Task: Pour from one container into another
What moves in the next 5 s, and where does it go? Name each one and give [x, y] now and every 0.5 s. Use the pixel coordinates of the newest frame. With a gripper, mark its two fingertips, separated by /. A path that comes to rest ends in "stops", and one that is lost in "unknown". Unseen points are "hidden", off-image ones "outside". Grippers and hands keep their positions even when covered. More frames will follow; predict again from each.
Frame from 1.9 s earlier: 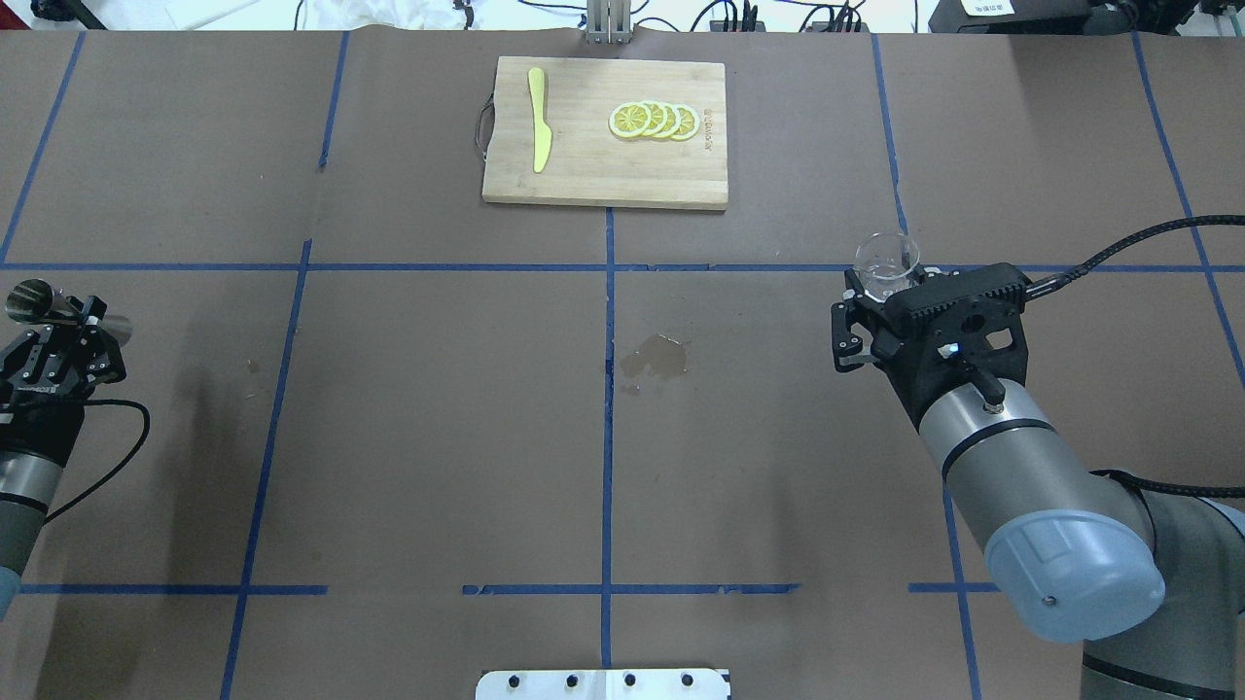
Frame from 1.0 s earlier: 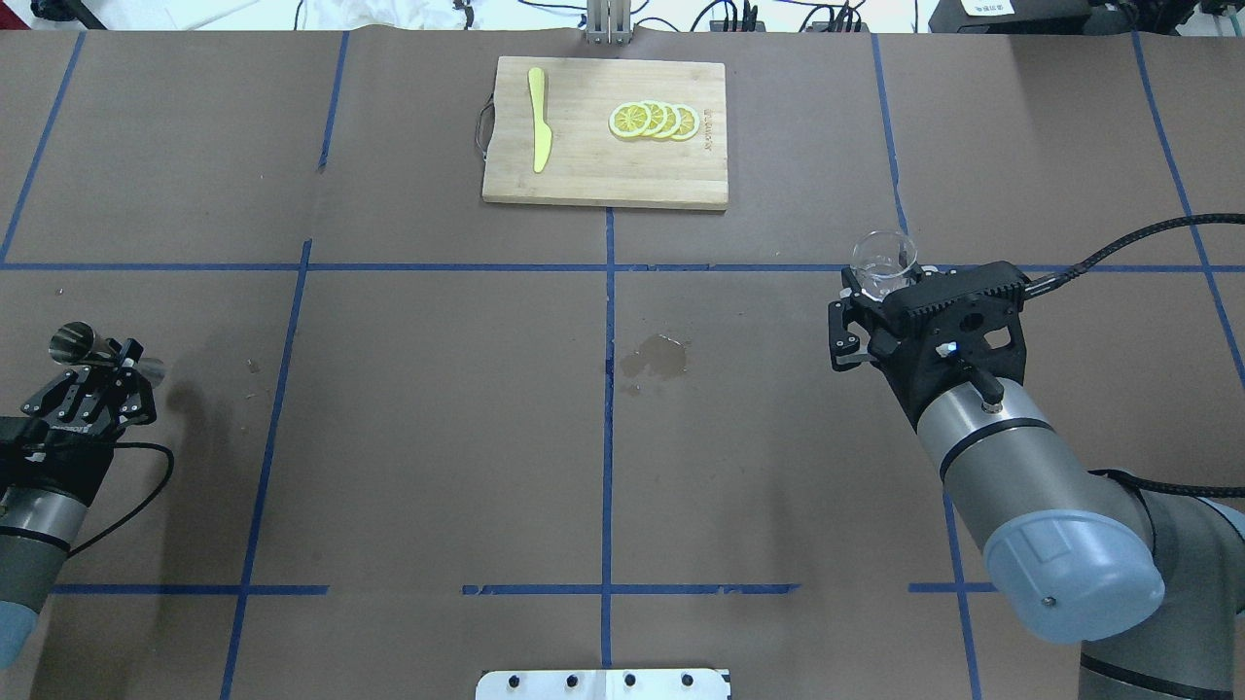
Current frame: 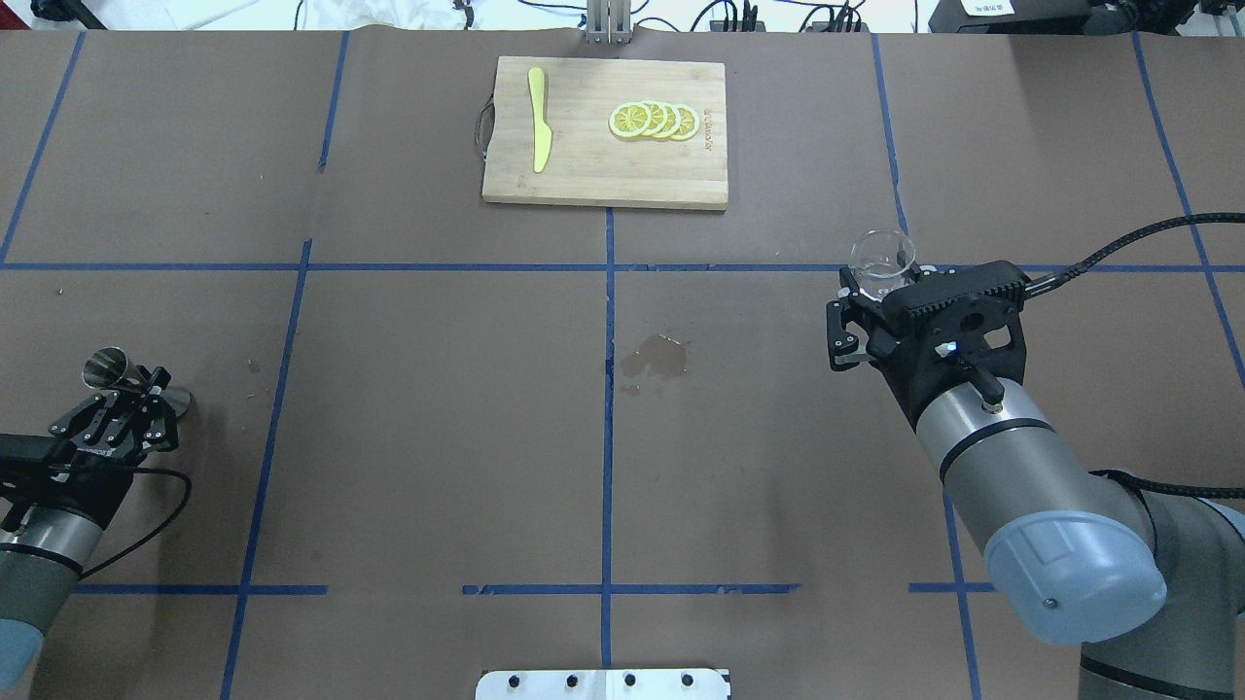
robot's left gripper: [148, 370]/[164, 371] [151, 374]/[170, 375] [129, 383]/[192, 388] [139, 403]/[208, 411] [120, 411]/[188, 419] [110, 439]/[176, 450] [27, 437]/[93, 450] outside outside outside outside/[16, 251]

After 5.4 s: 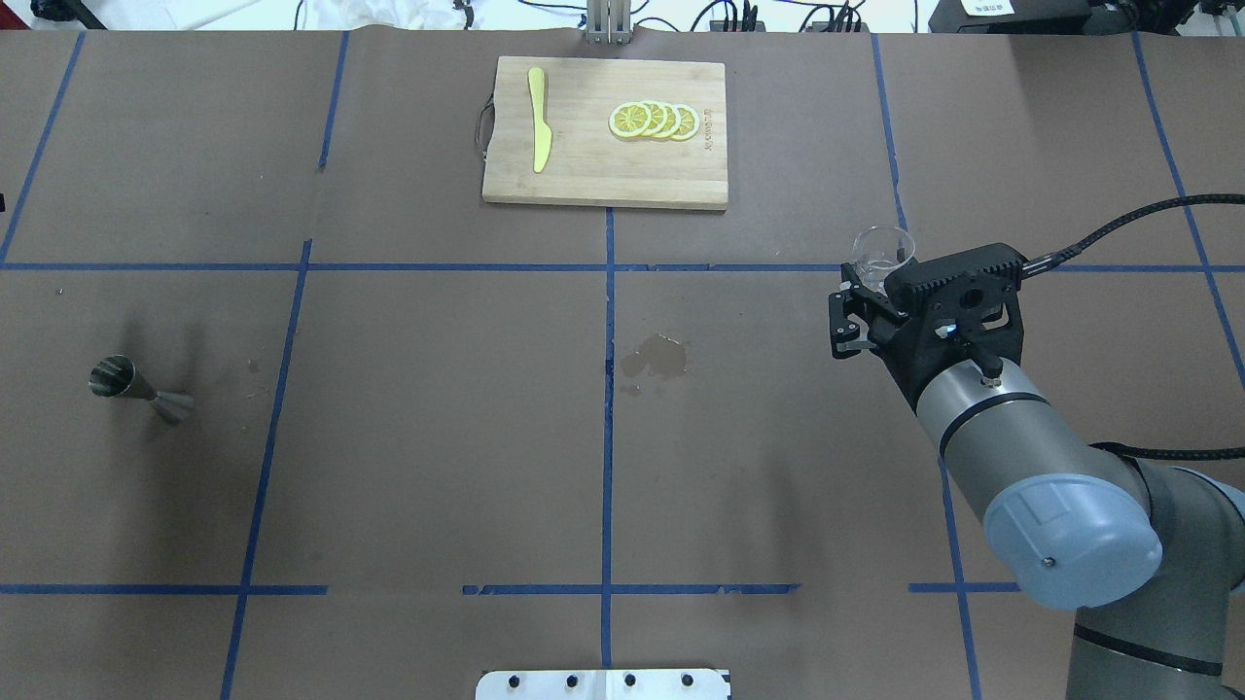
clear glass cup: [883, 259] [884, 279] [914, 309] [940, 334] [935, 350] [930, 365] [928, 375] stops
robot's right gripper: [848, 266]/[898, 253] [843, 279]/[888, 271] [890, 298]/[929, 293] [908, 326]/[945, 321] [895, 352]/[933, 346] [894, 359]/[932, 353] [895, 362]/[932, 356] [893, 366]/[930, 360] [893, 369]/[930, 363] [886, 375]/[936, 366] [889, 385]/[959, 372]

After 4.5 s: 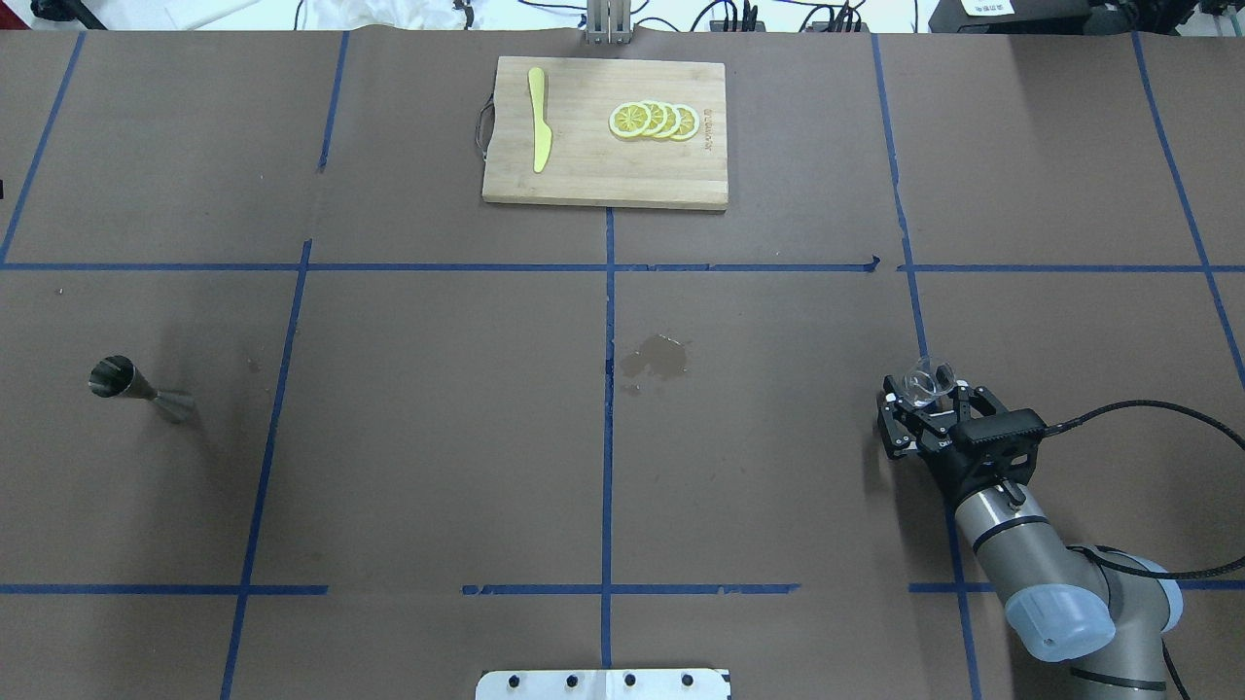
robot's right gripper: [886, 376]/[937, 366] [890, 386]/[959, 372] [909, 407]/[979, 392] [964, 432]/[1034, 417] [1034, 430]/[1102, 417] [1110, 337]/[1180, 327] [1224, 241]/outside outside outside outside outside

